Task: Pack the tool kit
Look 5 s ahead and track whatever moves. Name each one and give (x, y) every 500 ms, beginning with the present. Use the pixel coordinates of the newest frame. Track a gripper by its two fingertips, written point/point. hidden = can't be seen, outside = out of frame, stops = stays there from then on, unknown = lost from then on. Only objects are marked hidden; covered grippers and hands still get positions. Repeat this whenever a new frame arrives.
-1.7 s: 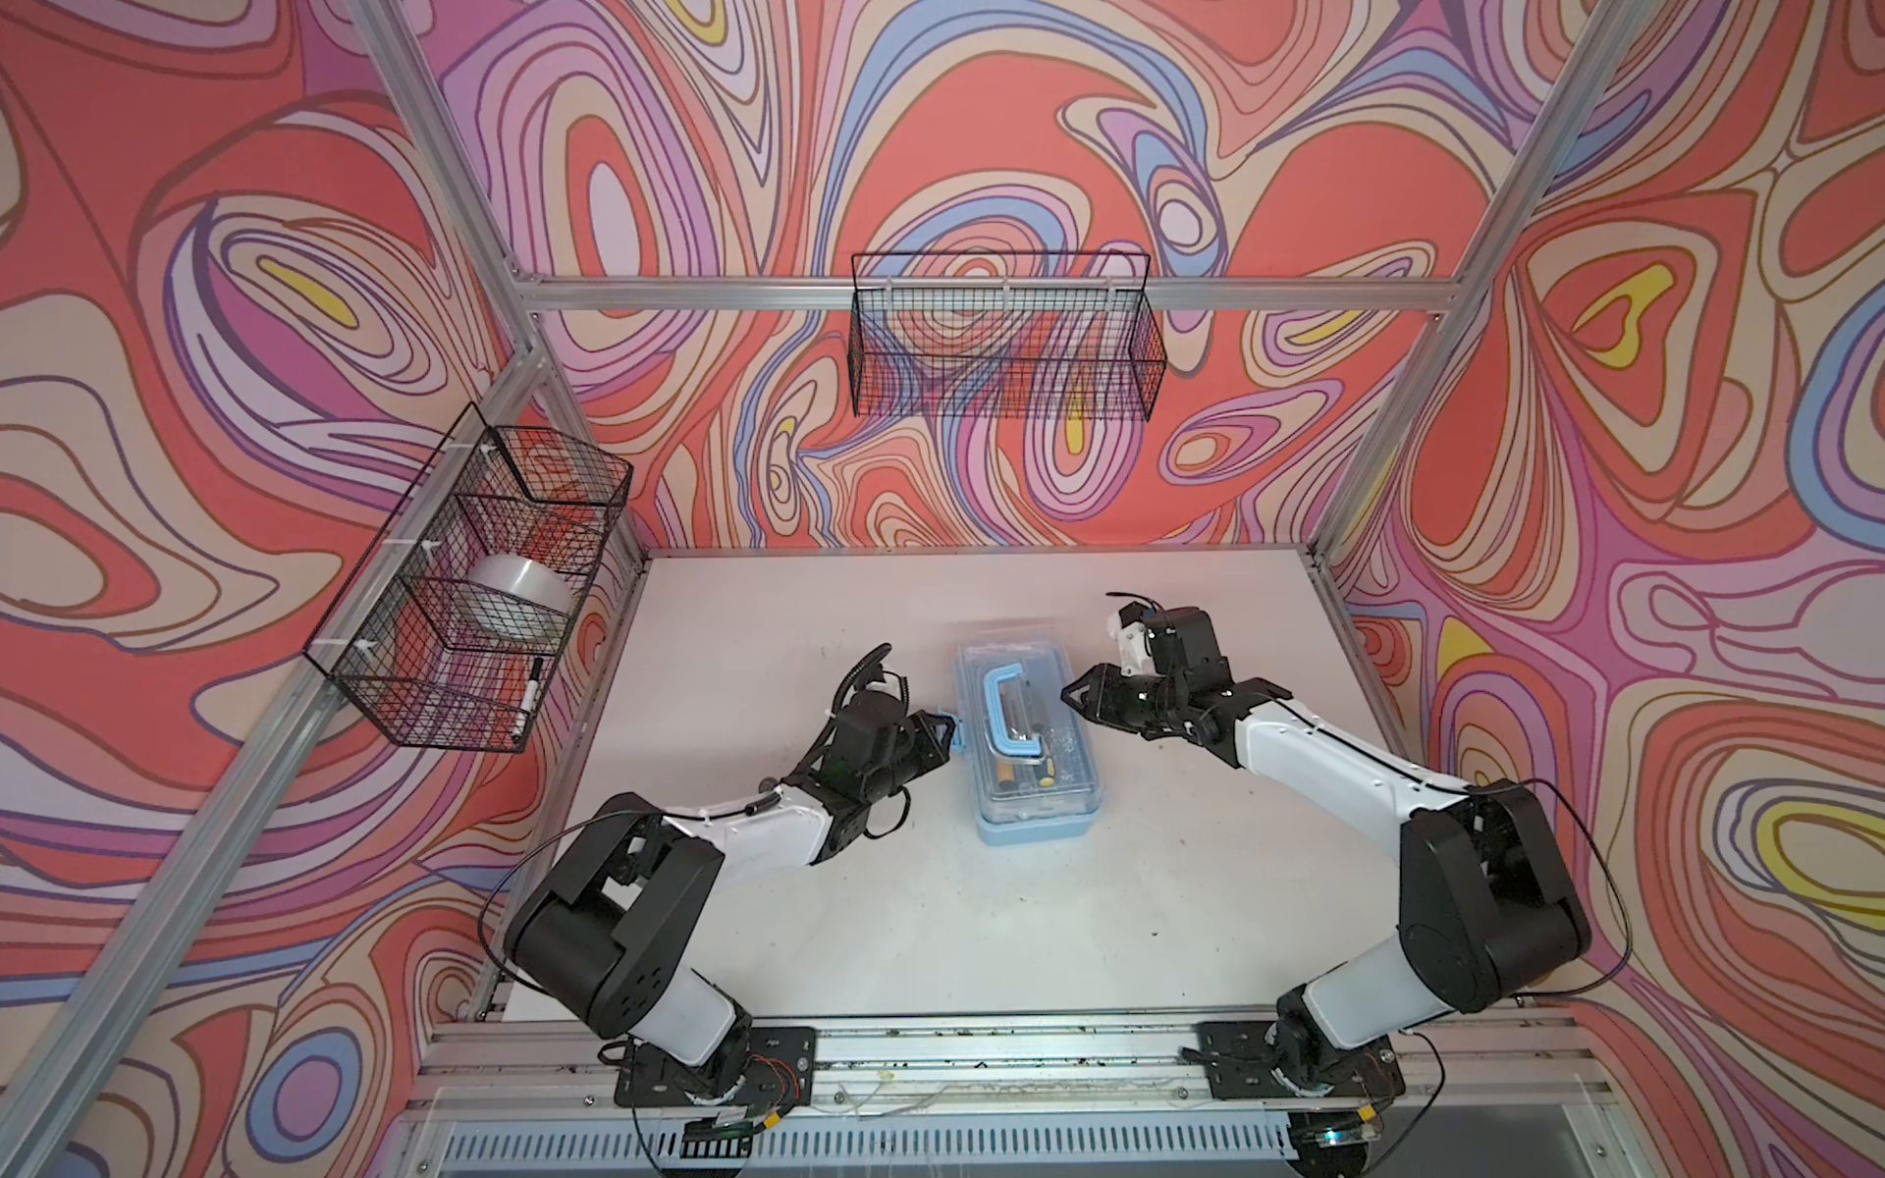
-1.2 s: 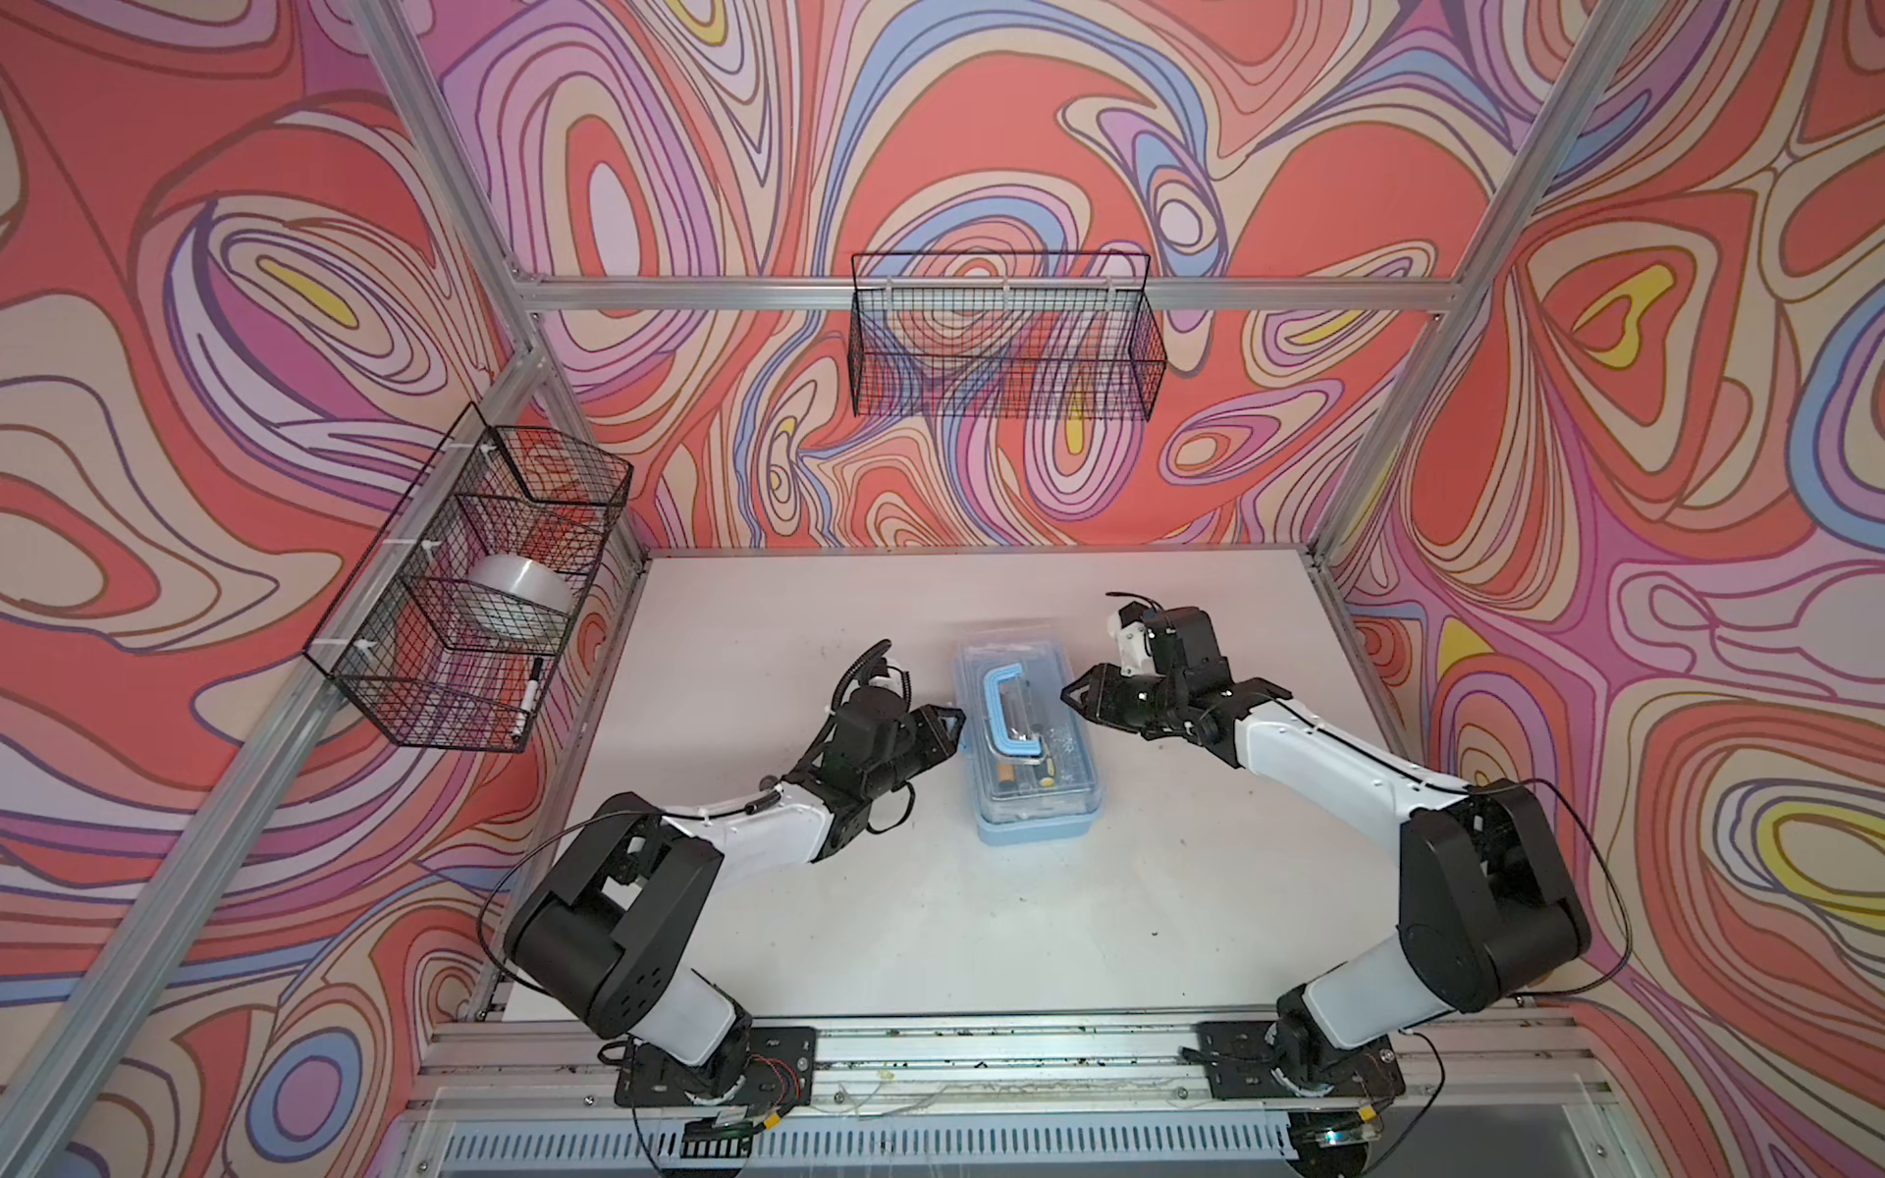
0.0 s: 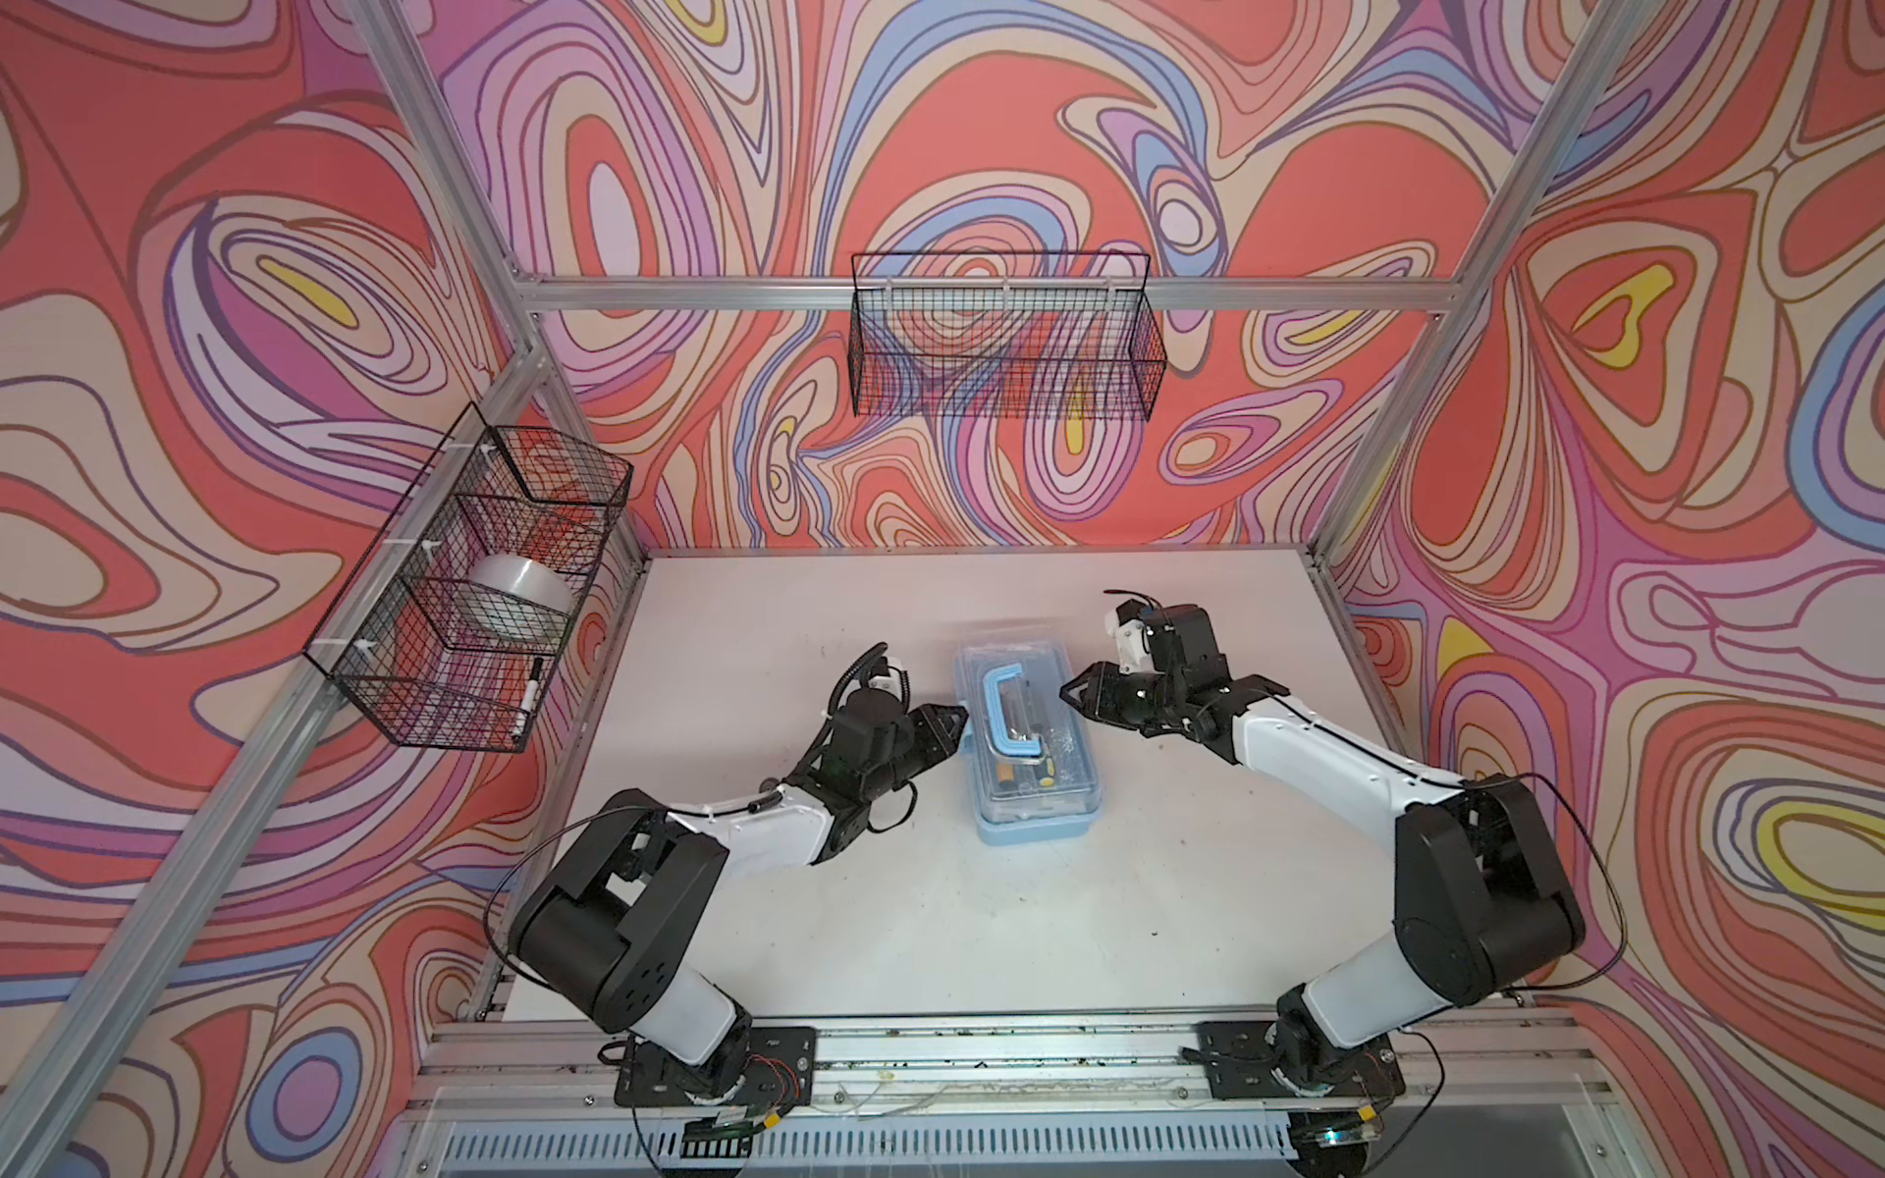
robot's left gripper: (955, 721)/(967, 714) (954, 724)/(967, 717) (952, 724)/(964, 718) (956, 731)/(966, 726) (956, 731)/(966, 725) (958, 729)/(967, 721) (962, 723)/(973, 713) (949, 727)/(978, 706) (847, 649)/(916, 629) (693, 715)/(769, 694) (668, 739)/(742, 715)
robot's right gripper: (1061, 694)/(1076, 699) (1060, 693)/(1075, 697) (1058, 688)/(1073, 692) (1058, 687)/(1073, 691) (1058, 687)/(1072, 692) (1060, 688)/(1072, 695) (1068, 692)/(1079, 701) (1068, 699)/(1094, 716) (1135, 644)/(1195, 668) (1191, 660)/(1263, 678) (1184, 657)/(1257, 670)

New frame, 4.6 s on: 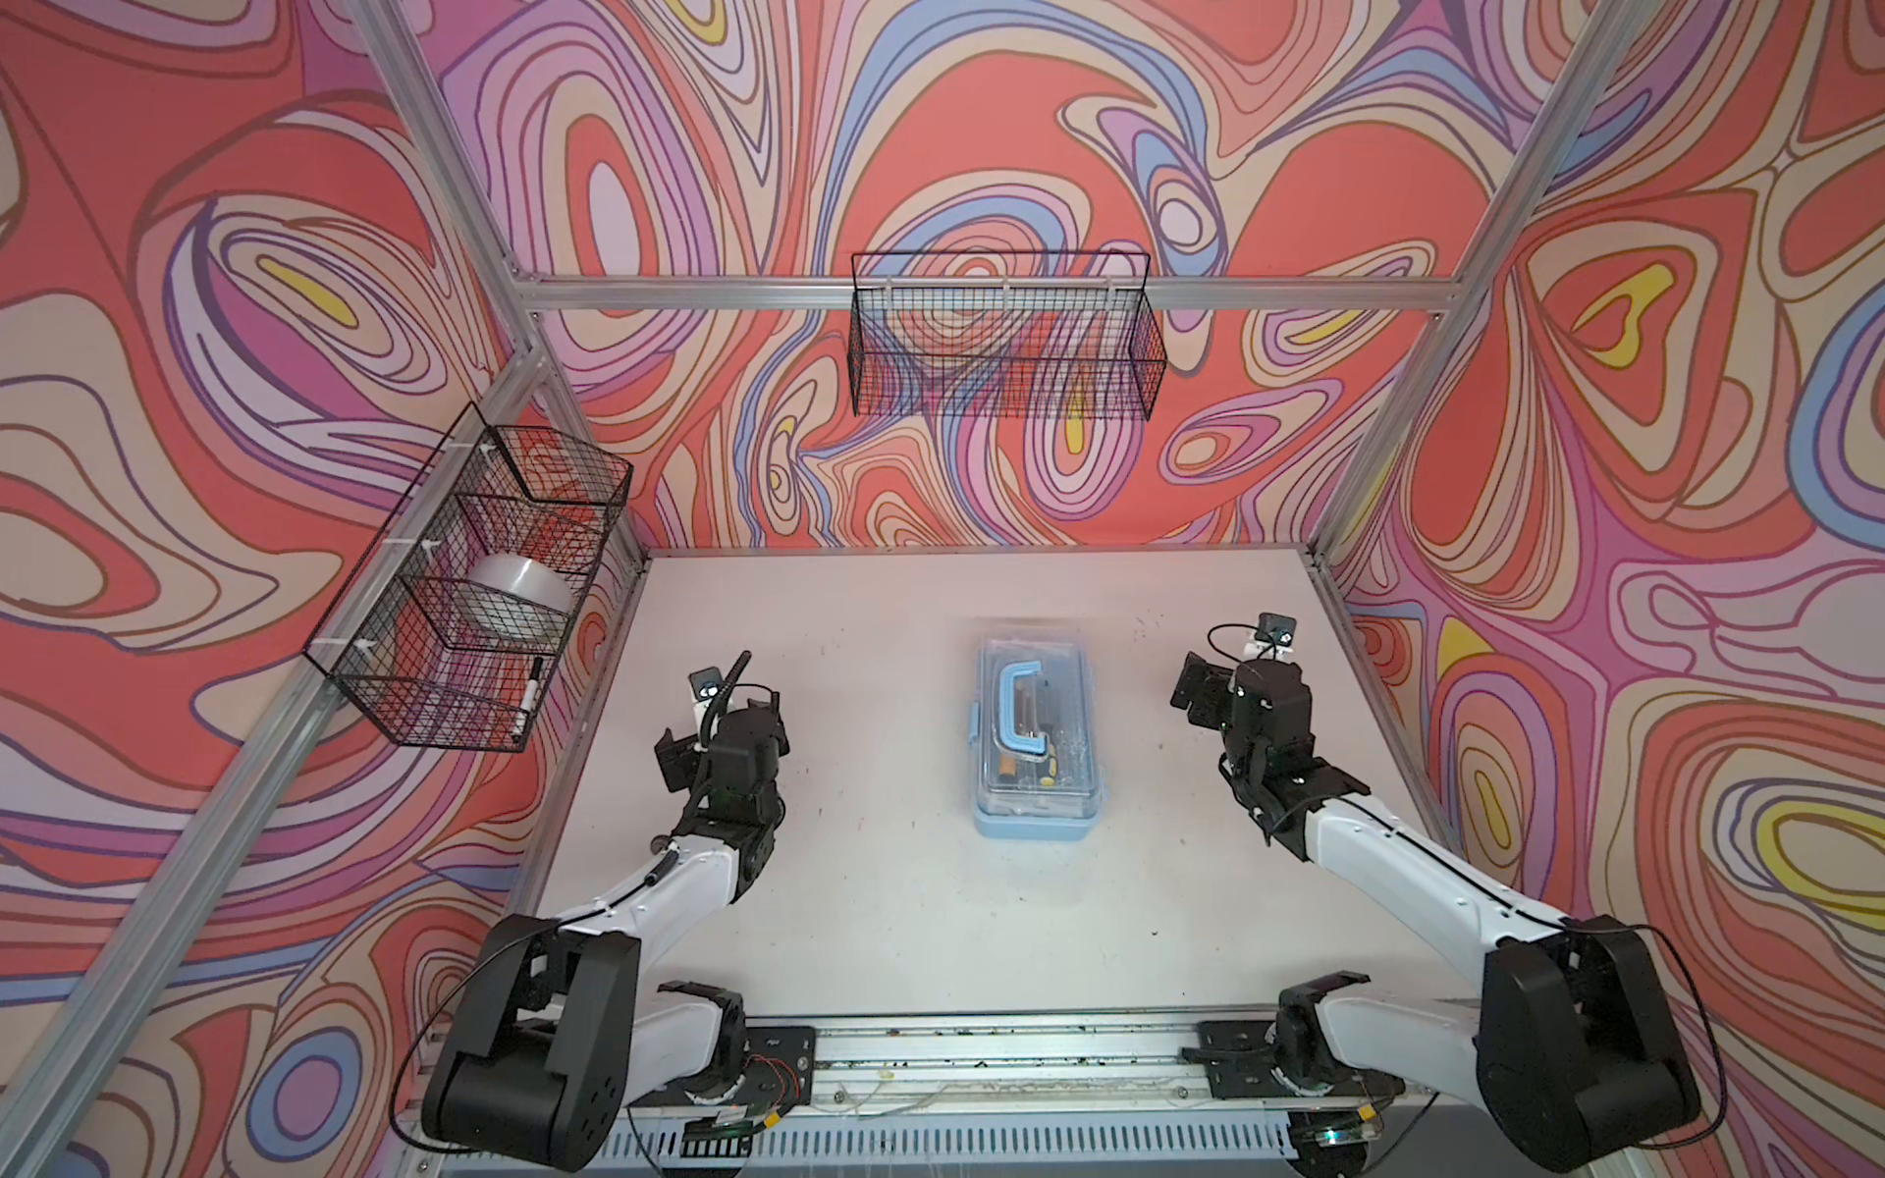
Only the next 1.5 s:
robot's right gripper: (1190, 656)/(1262, 674) (1185, 661)/(1258, 673) (1196, 707)/(1264, 716) (1198, 674)/(1267, 685)

